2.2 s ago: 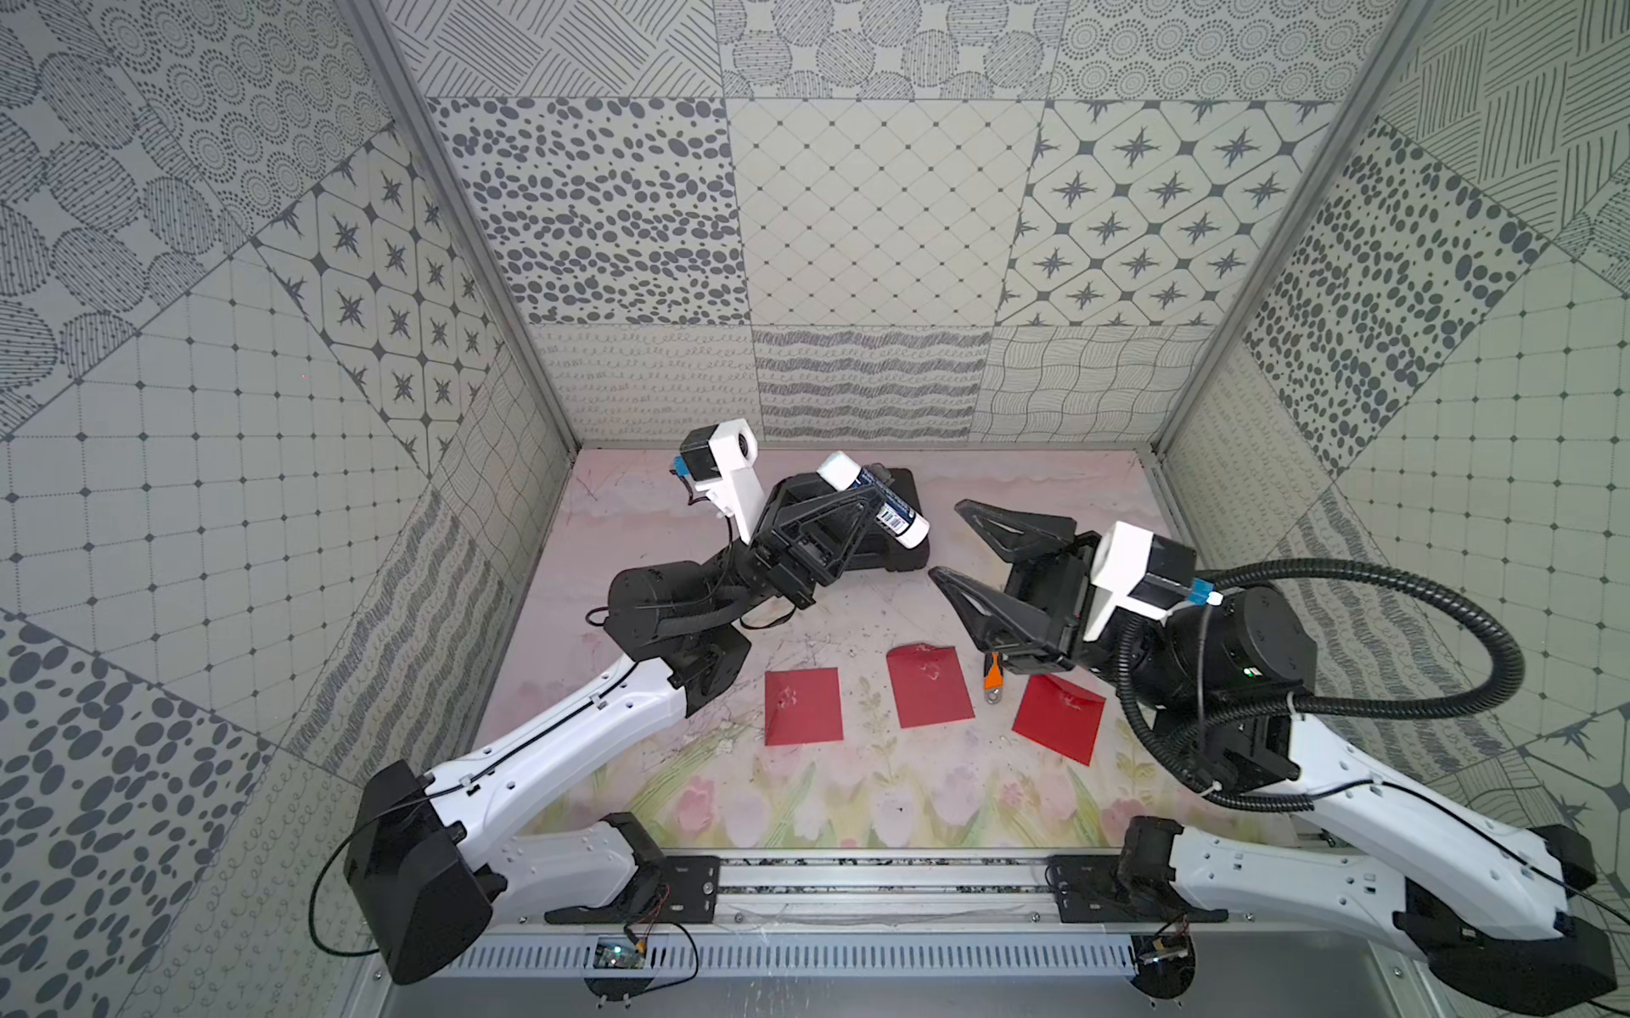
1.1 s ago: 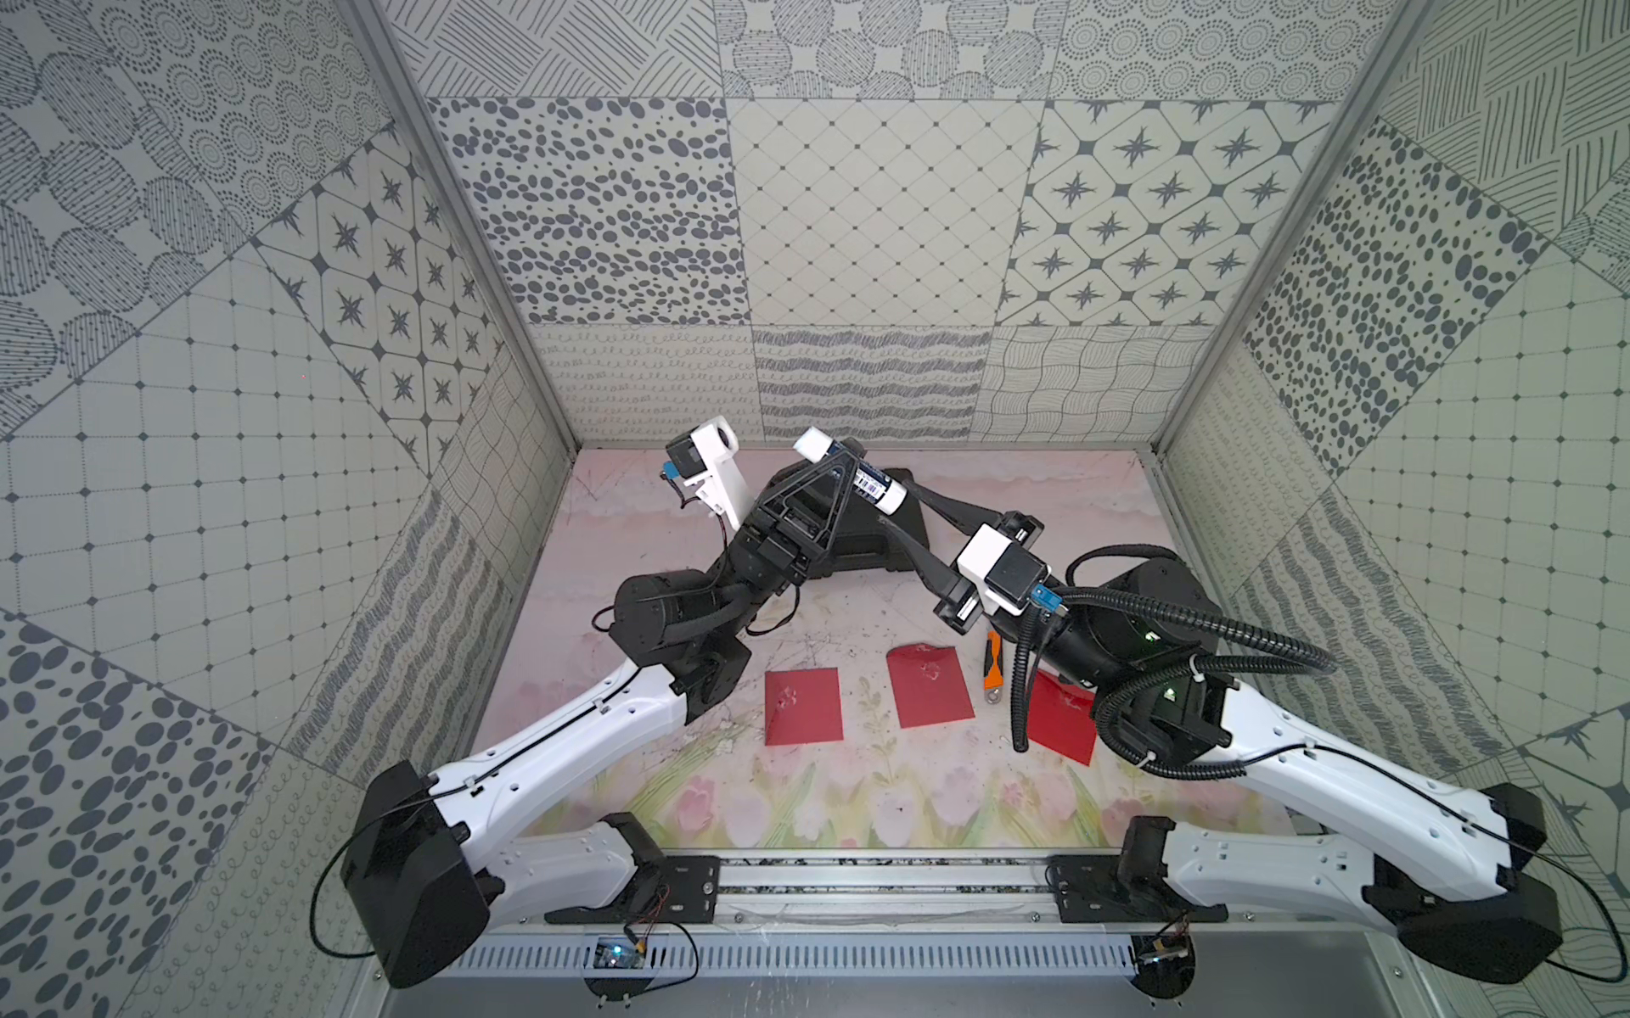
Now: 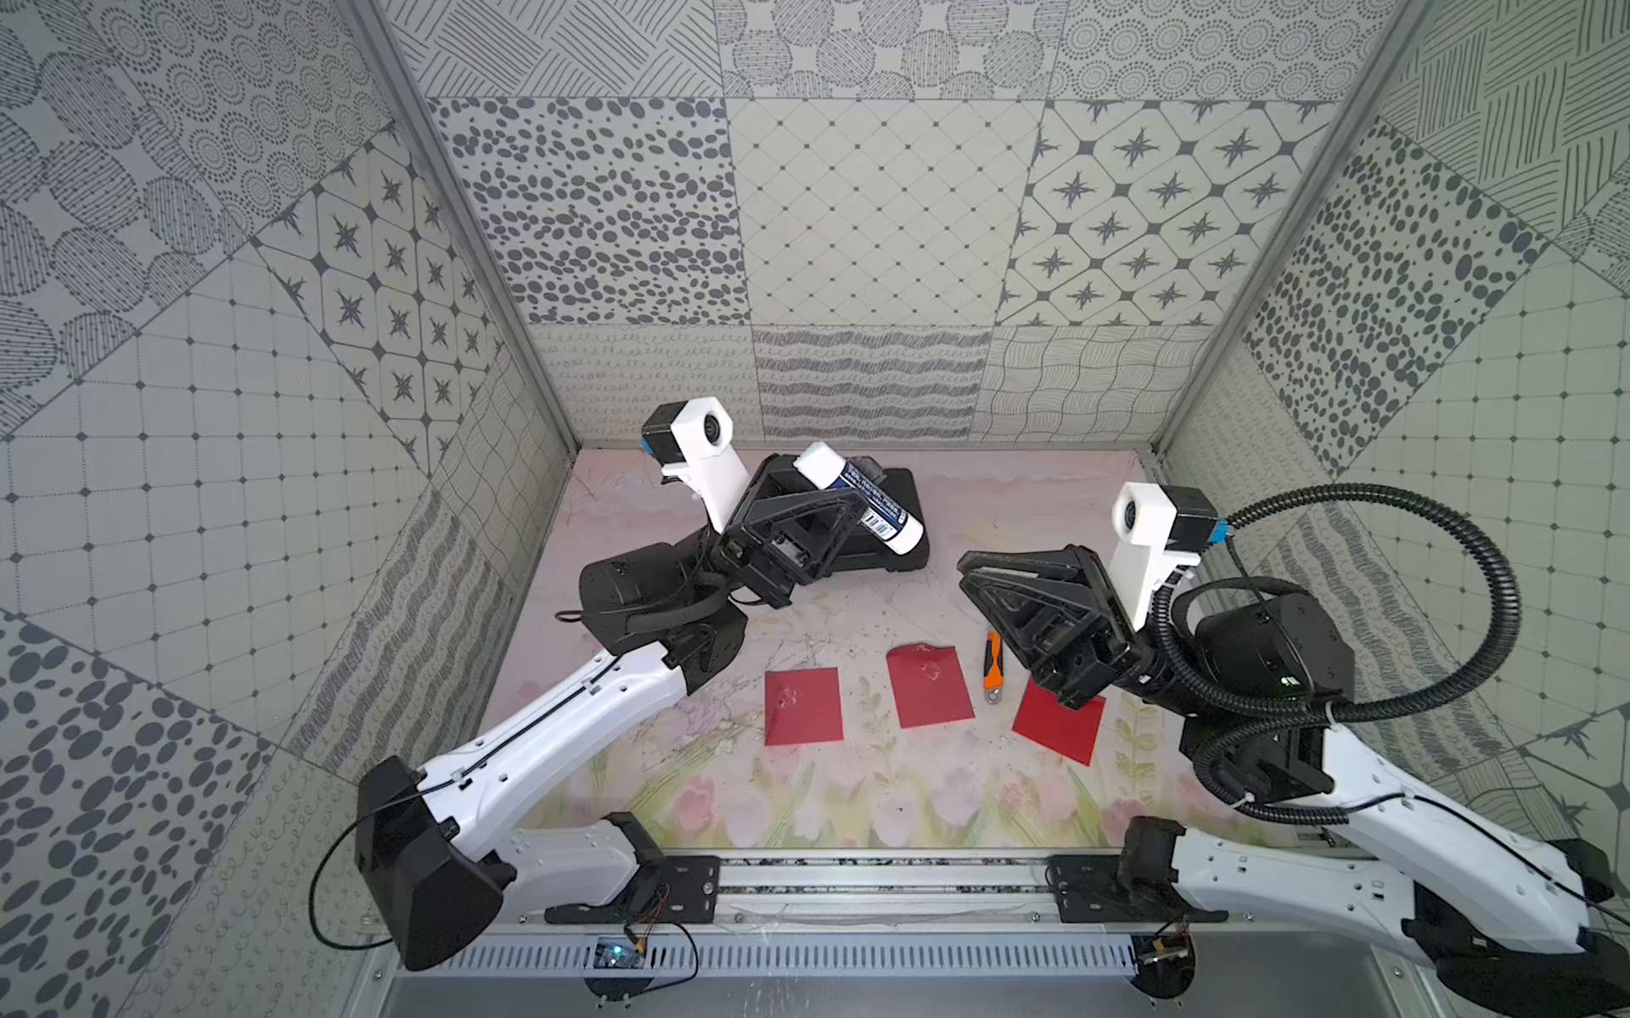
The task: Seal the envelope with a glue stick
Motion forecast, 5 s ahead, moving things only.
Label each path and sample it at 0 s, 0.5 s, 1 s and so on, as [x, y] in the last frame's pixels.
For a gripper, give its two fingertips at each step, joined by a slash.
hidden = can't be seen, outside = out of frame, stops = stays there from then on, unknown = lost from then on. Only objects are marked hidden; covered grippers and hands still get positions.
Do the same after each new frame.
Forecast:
blue and white glue stick: [861, 499] [866, 519] [866, 506] [860, 497] [854, 488] [863, 502] [868, 542] [868, 501] [847, 478] stops
robot's left gripper: [875, 468]/[866, 493] [882, 490]/[875, 516] [877, 478]/[875, 498] [866, 463]/[865, 479] [861, 458]/[859, 474] [885, 479]/[880, 500] [888, 518]/[878, 546] [878, 475]/[874, 493] [853, 450]/[850, 458] stops
robot's right gripper: [955, 577]/[953, 564] [943, 589]/[948, 546] [874, 573]/[902, 514] [877, 538]/[903, 498] [880, 526]/[896, 502] [909, 558]/[917, 534] [926, 608]/[918, 572] [919, 565]/[945, 503] [853, 536]/[891, 480] [841, 501]/[864, 468] [841, 498]/[863, 468]

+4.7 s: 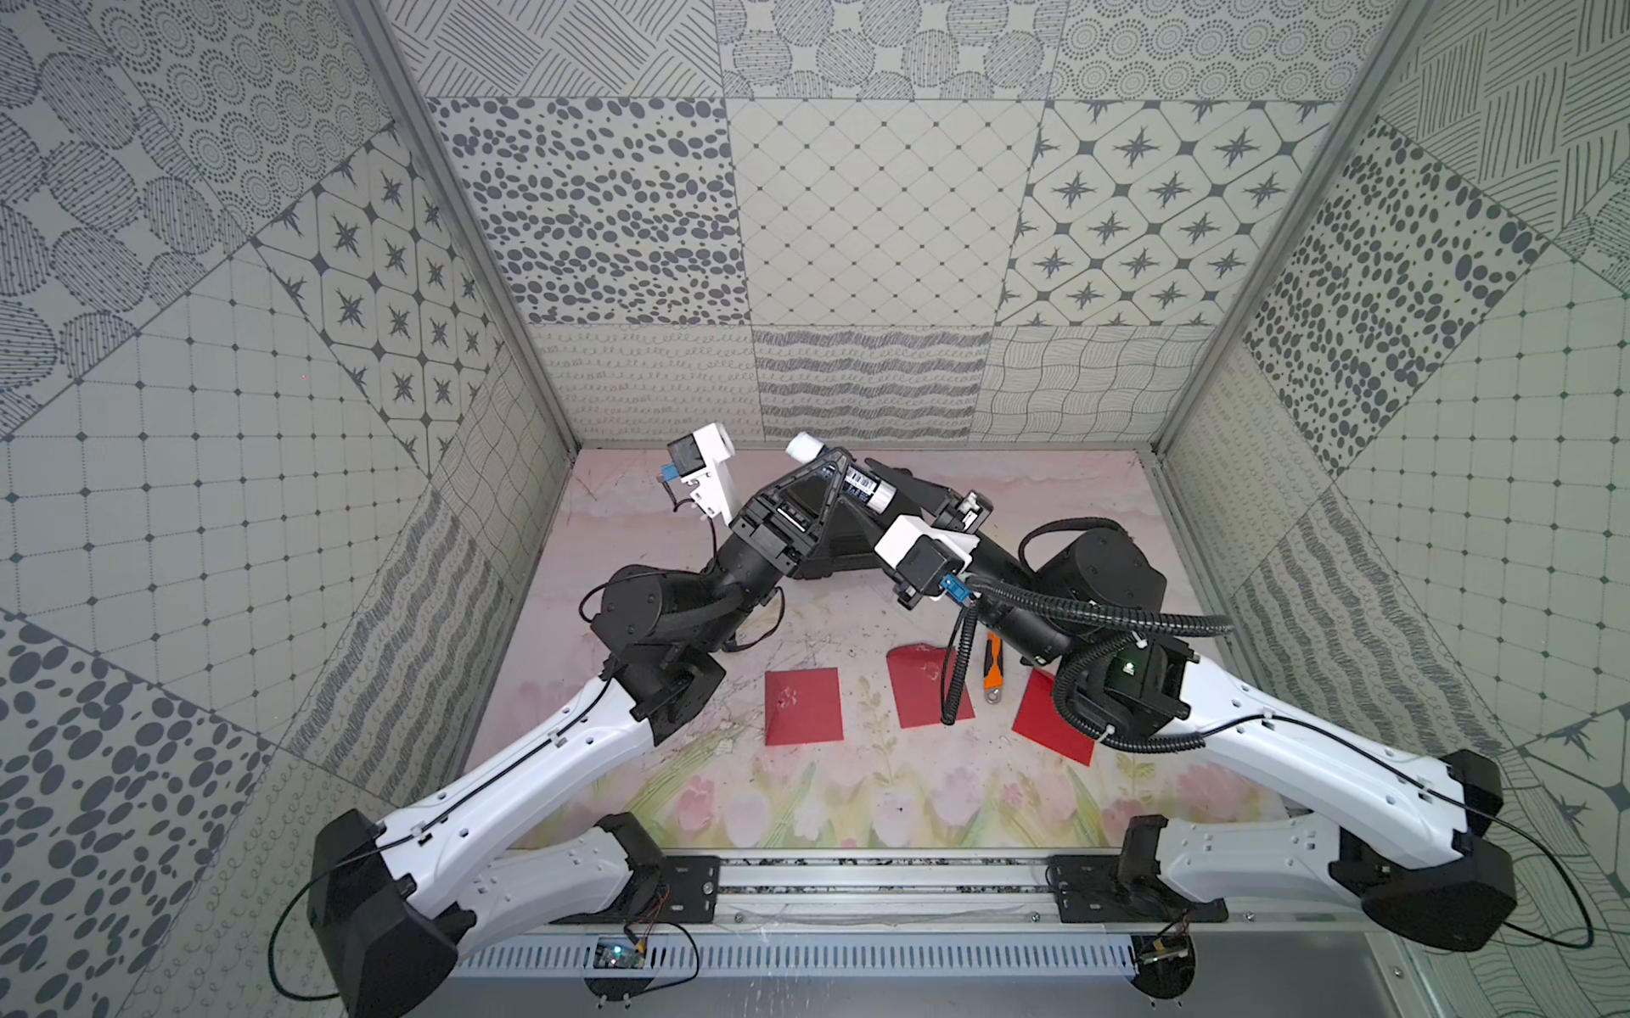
blue and white glue stick: [843, 473] [846, 476] [847, 476] [849, 475] [868, 472] [900, 498] [923, 562] [935, 620] [948, 628] stops
robot's left gripper: [848, 452]/[847, 454] [849, 456]/[848, 456] [854, 455]/[852, 455] [854, 455]/[853, 455] [858, 459]/[856, 459] [832, 532]/[843, 528] [795, 647]/[821, 639] [758, 729]/[783, 724] [750, 735]/[769, 734] [760, 722]/[771, 721] [772, 709]/[773, 709]
robot's right gripper: [841, 496]/[864, 464] [842, 498]/[861, 471] [846, 494]/[862, 471] [848, 493]/[868, 467] [854, 496]/[871, 475] [917, 500]/[935, 483] [932, 572]/[945, 564] [938, 626]/[951, 624] [945, 630]/[959, 628] stops

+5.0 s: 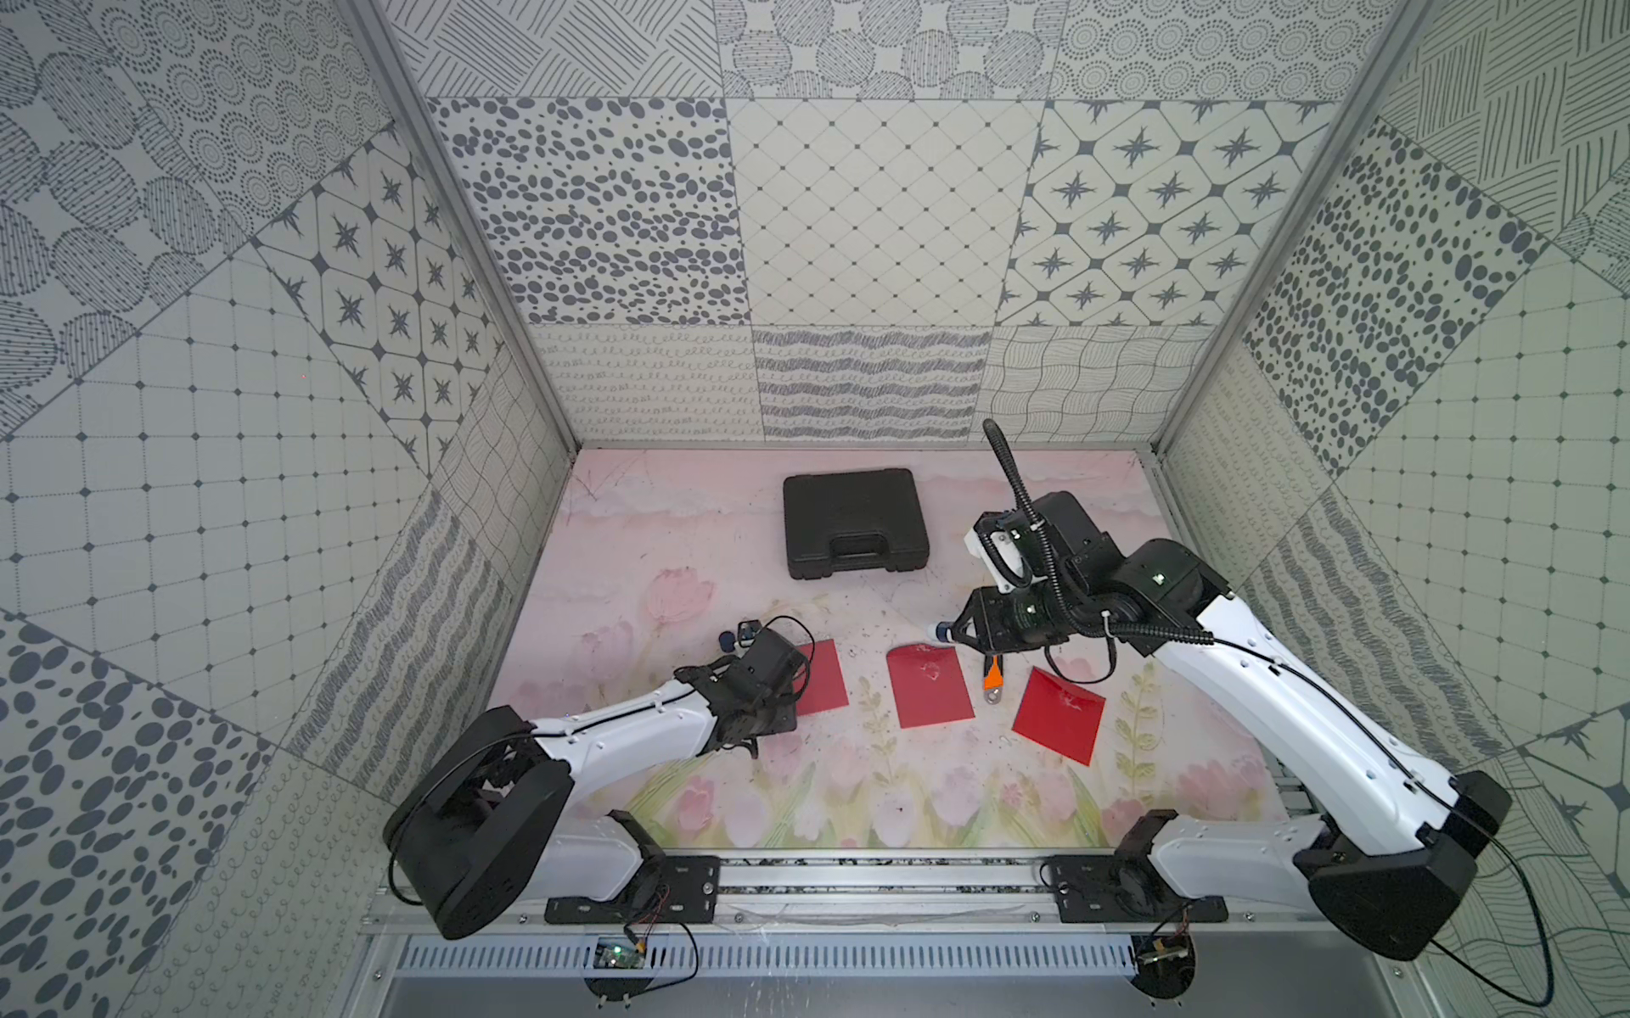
blue and white glue stick: [960, 631] [922, 659] [885, 705] [853, 738] stops
red envelope: [805, 680] [830, 725] [843, 744] [848, 769] [855, 772] stops
robot's left gripper: [772, 709]/[773, 709] [792, 755]/[793, 755] [819, 768]/[820, 768] [803, 783]/[804, 783] [811, 784]/[812, 784] stops
robot's right gripper: [953, 634]/[968, 633] [917, 665]/[933, 660] [877, 725]/[893, 717] [849, 745]/[865, 738] stops

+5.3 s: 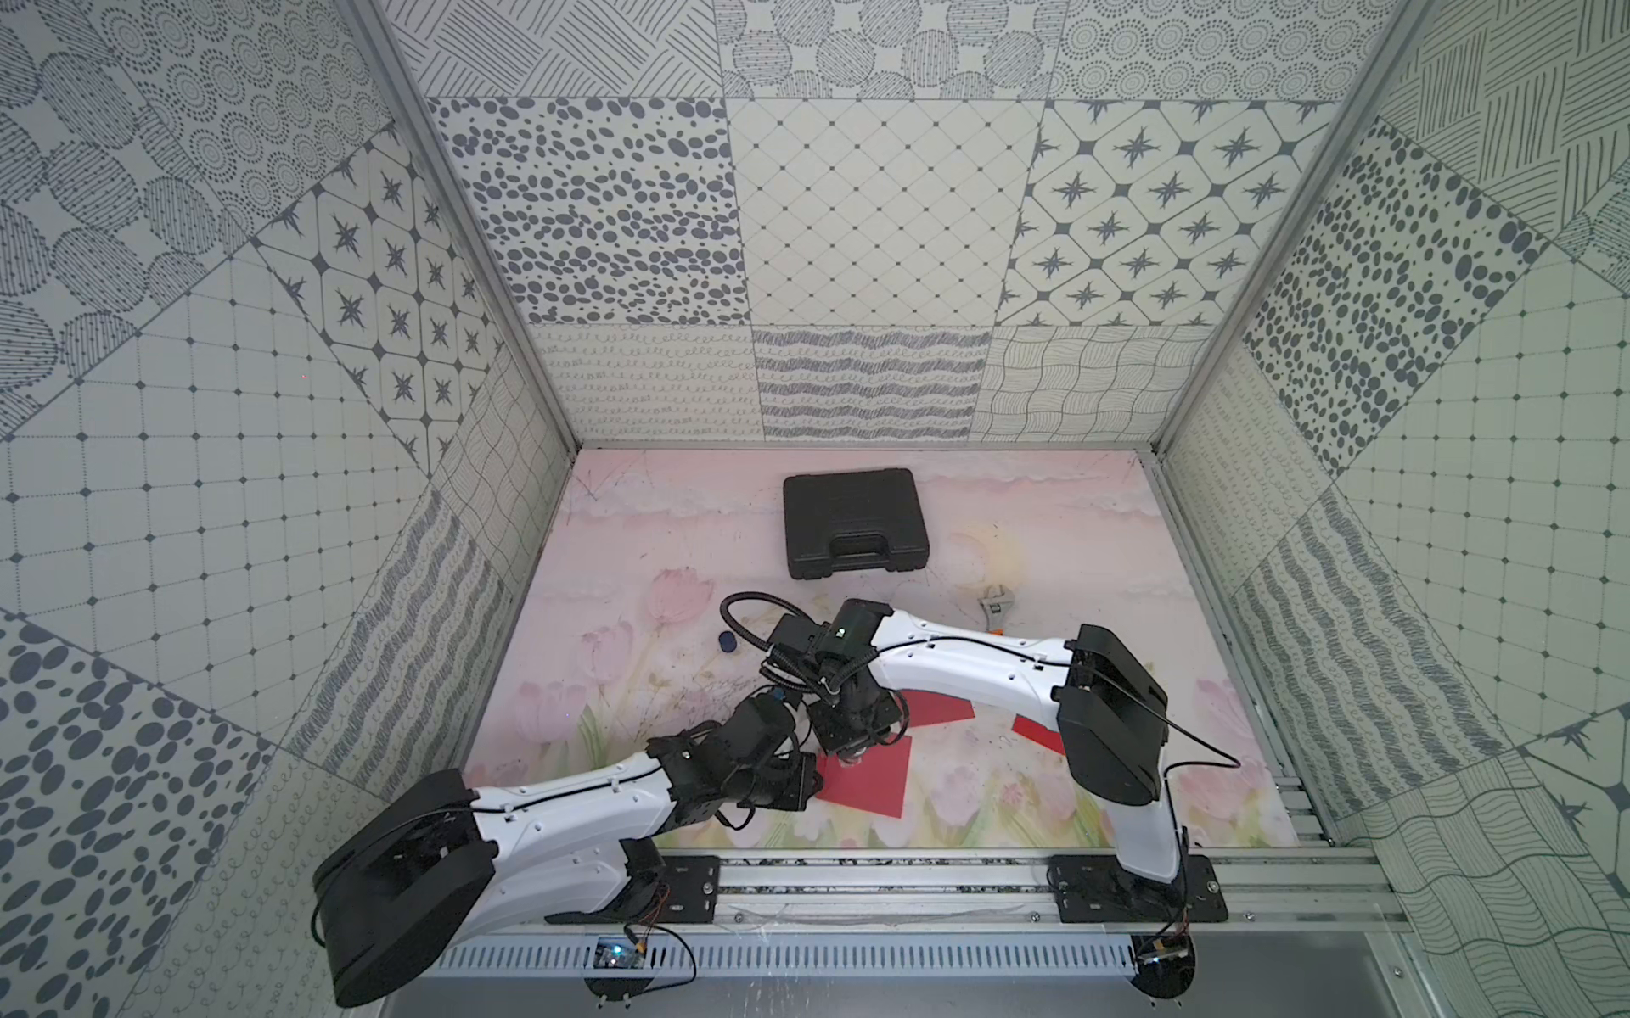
blue and white glue stick: [848, 746] [848, 746] [848, 746] [848, 746] [848, 746] [853, 746] [851, 746] [851, 746] [859, 733] [883, 692] [906, 657]
red envelope: [863, 771] [863, 771] [863, 771] [863, 771] [863, 771] [863, 774] [863, 774] [863, 774] [856, 768] [840, 758] [832, 758]
robot's left gripper: [819, 785]/[820, 785] [819, 785]/[819, 785] [819, 785]/[819, 786] [818, 786]/[819, 786] [818, 786]/[819, 786] [818, 786]/[819, 786] [818, 786]/[819, 786] [818, 786]/[819, 786] [818, 785]/[818, 785] [810, 784]/[811, 784] [774, 772]/[800, 770]
robot's right gripper: [847, 750]/[862, 742] [845, 756]/[860, 749] [847, 751]/[863, 743] [850, 749]/[865, 741] [848, 750]/[864, 743] [846, 754]/[862, 748] [845, 759]/[860, 752] [846, 753]/[862, 746] [847, 745]/[862, 738] [875, 681]/[889, 684] [905, 653]/[916, 657]

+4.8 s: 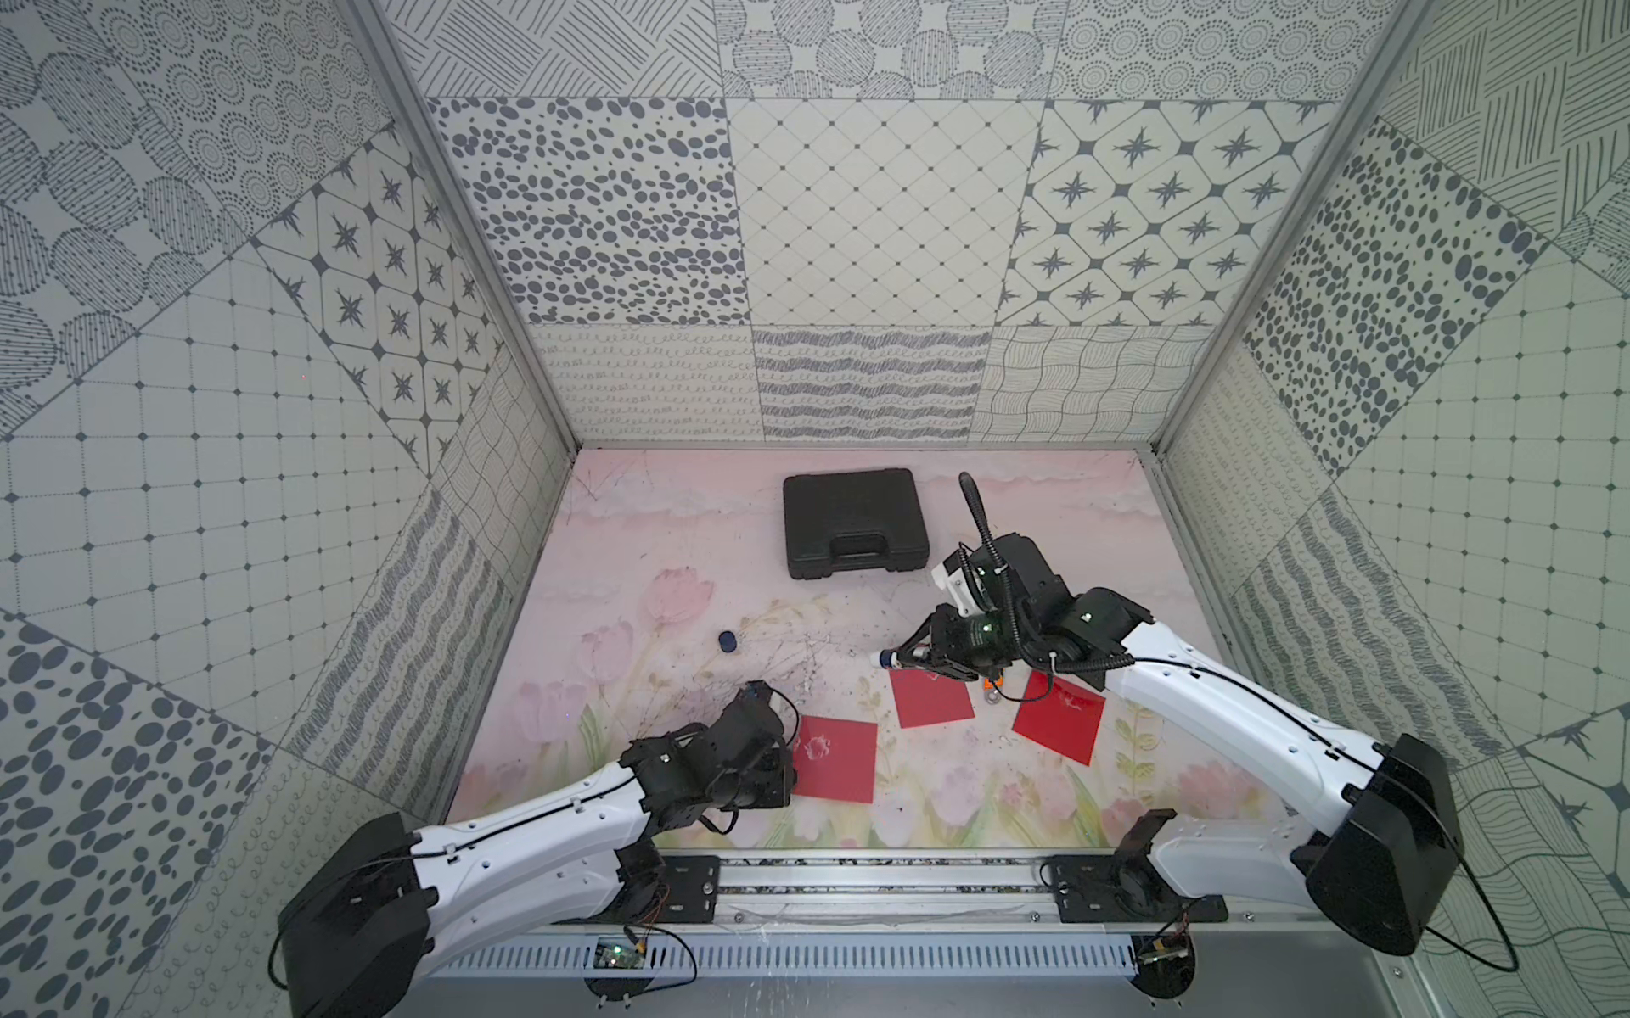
blue and white glue stick: [904, 657] [909, 658] [912, 660] [914, 661] [914, 666] [931, 663] [947, 657] stops
red envelope: [833, 758] [831, 757] [831, 756] [837, 756] [854, 752] [869, 755] [871, 756] [865, 756] [856, 756] stops
robot's left gripper: [789, 778]/[795, 777] [772, 765]/[795, 763] [782, 755]/[788, 754] [802, 752]/[806, 751] [824, 747]/[827, 746] [838, 748]/[845, 748] [837, 749]/[844, 751] [833, 747]/[843, 750] [817, 743]/[826, 744] stops
robot's right gripper: [899, 656]/[911, 661] [911, 654]/[922, 659] [915, 656]/[926, 661] [917, 657]/[928, 662] [919, 660]/[931, 666] [937, 661]/[949, 665] [955, 652]/[967, 656] stops

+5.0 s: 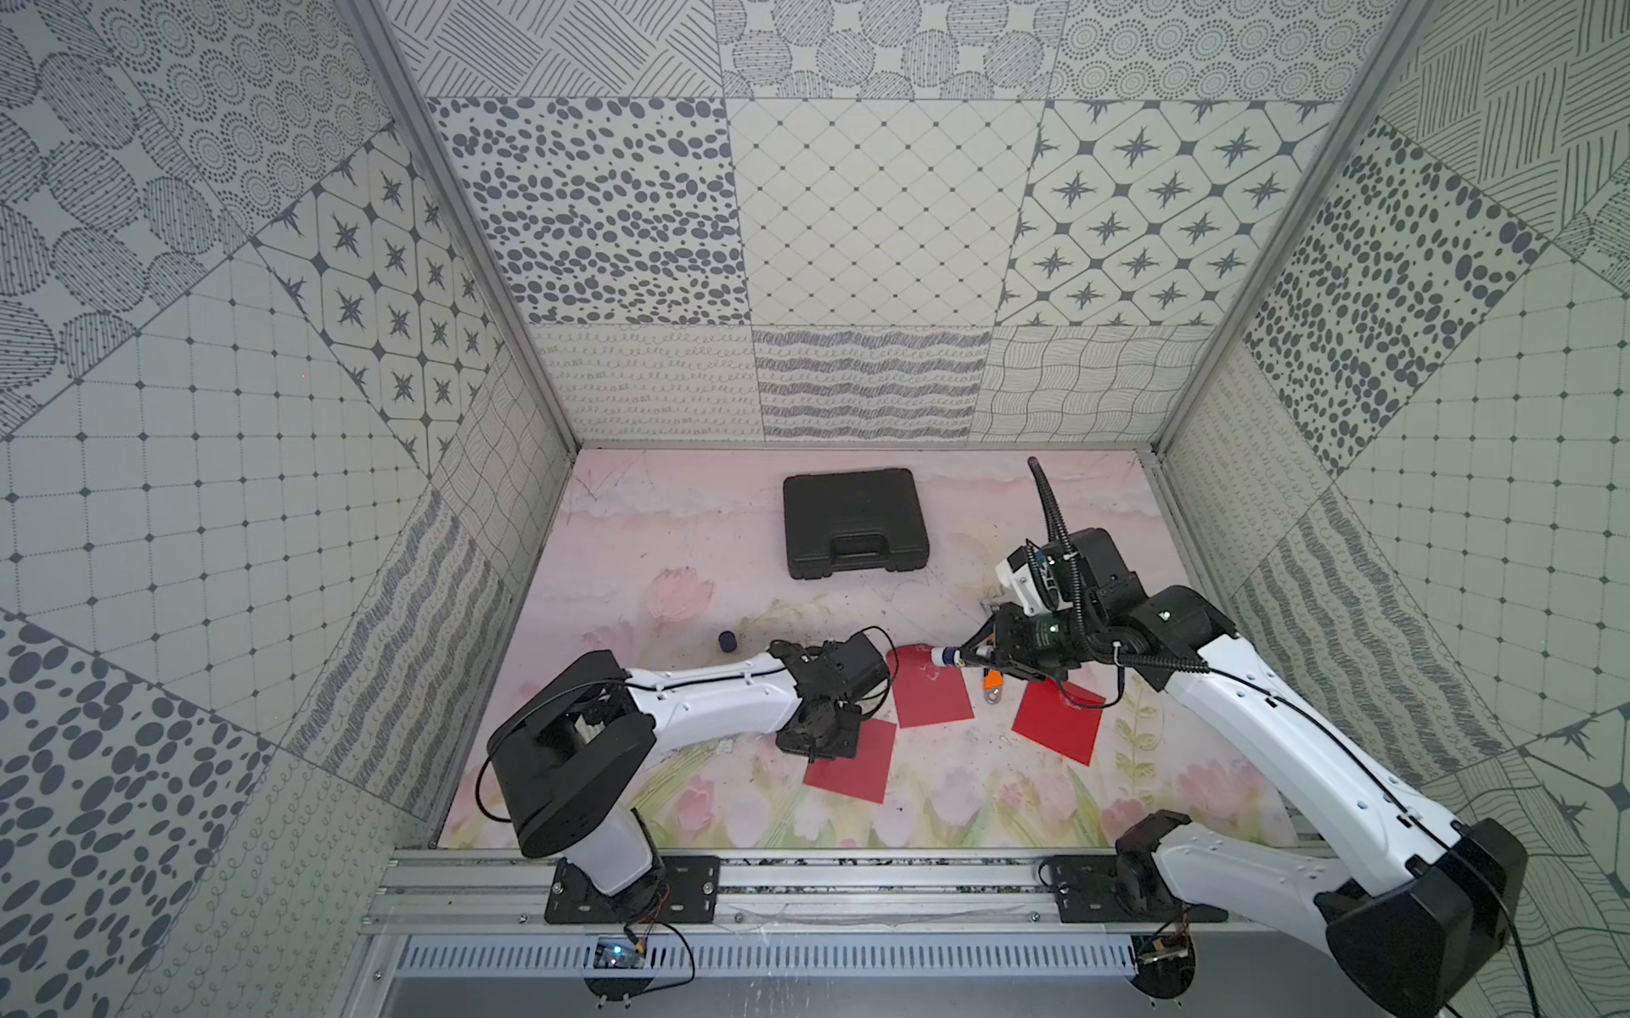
blue and white glue stick: [958, 654] [958, 657] [958, 654] [958, 654] [959, 654] [960, 654] [960, 653] [969, 647] [989, 643] [1012, 642] [1035, 642]
red envelope: [851, 756] [851, 756] [851, 756] [851, 756] [851, 756] [851, 756] [837, 759] [822, 762] stops
robot's left gripper: [829, 745]/[830, 745] [832, 746]/[833, 746] [836, 731]/[836, 731] [831, 737]/[832, 737] [832, 736]/[833, 736] [826, 763]/[827, 763] [813, 759]/[814, 759] [749, 751]/[750, 751] [818, 694]/[833, 698] [895, 642]/[904, 655] [907, 641]/[913, 656]
robot's right gripper: [963, 653]/[976, 658] [964, 654]/[976, 659] [965, 652]/[977, 657] [965, 652]/[977, 657] [966, 652]/[979, 657] [967, 652]/[979, 657] [968, 651]/[981, 656] [970, 646]/[982, 651] [1015, 626]/[1028, 632] [1033, 631]/[1047, 637] [1037, 638]/[1050, 644]

